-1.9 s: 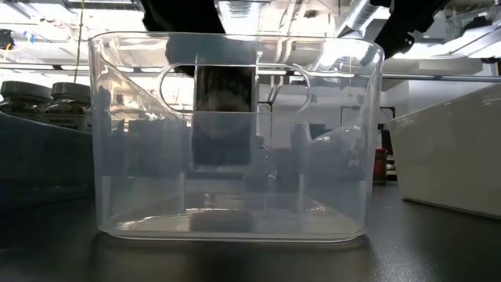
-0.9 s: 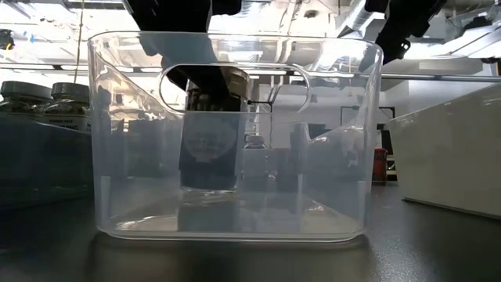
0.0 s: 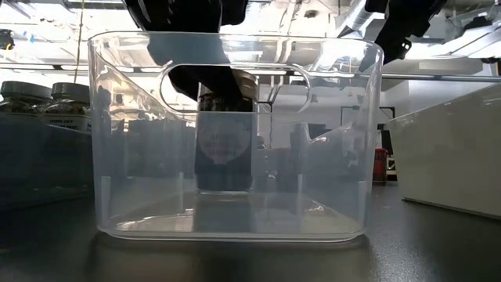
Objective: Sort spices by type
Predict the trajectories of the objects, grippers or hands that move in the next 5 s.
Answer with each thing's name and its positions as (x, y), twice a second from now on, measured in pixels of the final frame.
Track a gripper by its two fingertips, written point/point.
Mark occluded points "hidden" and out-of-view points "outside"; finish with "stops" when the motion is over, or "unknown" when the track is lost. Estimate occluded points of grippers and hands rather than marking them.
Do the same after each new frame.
robot's left gripper: (234, 115)/(240, 99) (235, 117)/(242, 100) (236, 117)/(241, 100) (235, 117)/(242, 97) (236, 76)/(243, 43) (202, 13)/outside (181, 25)/outside (154, 20)/outside (135, 33)/(123, 8) (137, 35)/(126, 12) (137, 37)/(122, 14)
robot's right gripper: (371, 54)/(368, 70) (371, 54)/(368, 70) (371, 54)/(368, 70) (371, 54)/(368, 70) (371, 54)/(368, 70) (371, 54)/(368, 70) (354, 50)/(352, 67) (278, 51)/(287, 66) (328, 96)/(349, 100) (360, 115)/(383, 115) (362, 136)/(385, 133)

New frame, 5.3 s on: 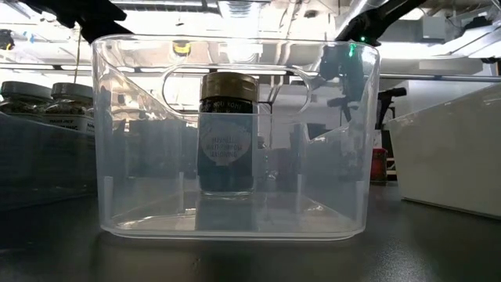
red spice tin: (375, 166) (375, 166) (375, 166) (375, 166) (375, 166) (376, 165) (368, 146) (361, 127) (367, 87) (403, 52) (444, 29)
robot's left gripper: (138, 37)/(128, 17) (138, 38)/(126, 17) (135, 43)/(123, 25) (129, 46)/(113, 28) (127, 48)/(111, 30) (127, 49)/(112, 32) (127, 49)/(112, 32) (127, 50)/(112, 32) (127, 50)/(112, 32) (126, 51)/(113, 32) (125, 54)/(112, 34)
robot's right gripper: (359, 131)/(382, 128) (355, 132)/(387, 126) (356, 138)/(387, 134) (361, 145)/(393, 142) (366, 156)/(399, 153) (363, 159)/(392, 159) (367, 160)/(390, 159) (362, 143)/(382, 143) (357, 82)/(372, 86) (401, 42)/(403, 53) (454, 10)/(432, 31)

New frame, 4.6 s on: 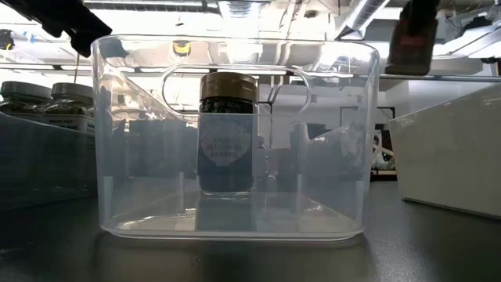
red spice tin: (411, 45) (452, 25) (462, 31) (470, 47) (477, 84) (477, 117) (473, 129) (469, 136) (466, 142) stops
robot's right gripper: (412, 36)/(409, 48) (465, 7)/(436, 30) outside/(456, 24) (499, 24)/(456, 51) outside/(467, 90) outside/(463, 106) (494, 118)/(452, 126) (491, 118)/(450, 127) (493, 118)/(449, 126) stops

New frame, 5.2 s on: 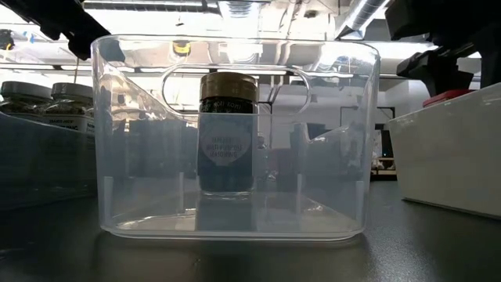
red spice tin: (465, 141) (466, 142) (467, 143) (467, 146) (468, 150) (469, 153) hidden hidden hidden hidden hidden
robot's left gripper: (124, 56)/(111, 36) (124, 56)/(112, 36) (124, 56)/(112, 36) (124, 56)/(112, 36) (123, 56)/(112, 36) (123, 56)/(112, 36) (123, 56)/(112, 35) (123, 57)/(112, 35) (123, 56)/(114, 33) (142, 54)/(140, 43) (173, 48)/(189, 34)
robot's right gripper: (489, 117)/(446, 126) (495, 116)/(447, 125) (498, 119)/(449, 128) outside/(452, 140) outside/(447, 138) outside/(444, 99) (464, 23)/(448, 54) (446, 30)/(448, 56) (405, 47)/(434, 62) (392, 80)/(424, 94) (365, 76)/(385, 92)

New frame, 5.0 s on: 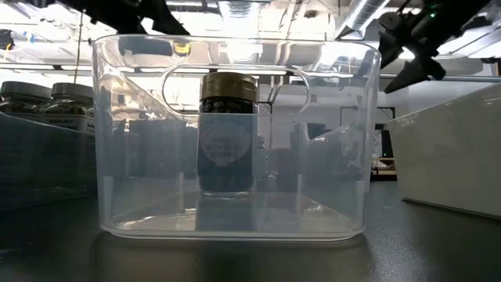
robot's left gripper: (173, 48)/(189, 34) (199, 53)/(216, 43) (178, 66)/(196, 58) (105, 98)/(132, 99) (100, 111)/(127, 117) (96, 128)/(128, 126) (99, 137)/(130, 138) (99, 145)/(129, 146) (103, 146)/(128, 145) (101, 148)/(127, 148) (105, 153)/(130, 153)
robot's right gripper: (365, 76)/(385, 92) (374, 91)/(391, 104) (374, 98)/(394, 109) (368, 102)/(389, 113) stops

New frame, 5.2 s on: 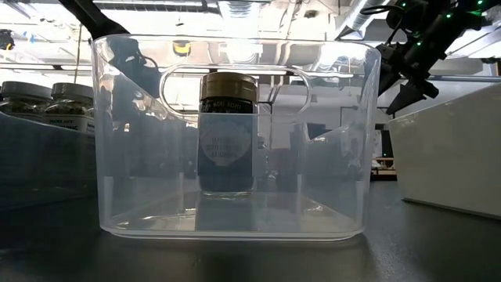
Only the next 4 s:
glass herb jar with white label: (144, 158) (144, 158) (136, 152) (115, 117) (170, 58) (157, 4) (78, 40) (0, 77) (0, 118)
robot's left gripper: (99, 153)/(125, 154) (103, 153)/(123, 153) (100, 150)/(118, 151) (89, 116)/(108, 114) (161, 61)/(177, 44) outside outside outside outside
robot's right gripper: (367, 101)/(387, 114) (367, 101)/(387, 114) (369, 102)/(389, 115) (369, 102)/(389, 115) (385, 112)/(402, 121) stops

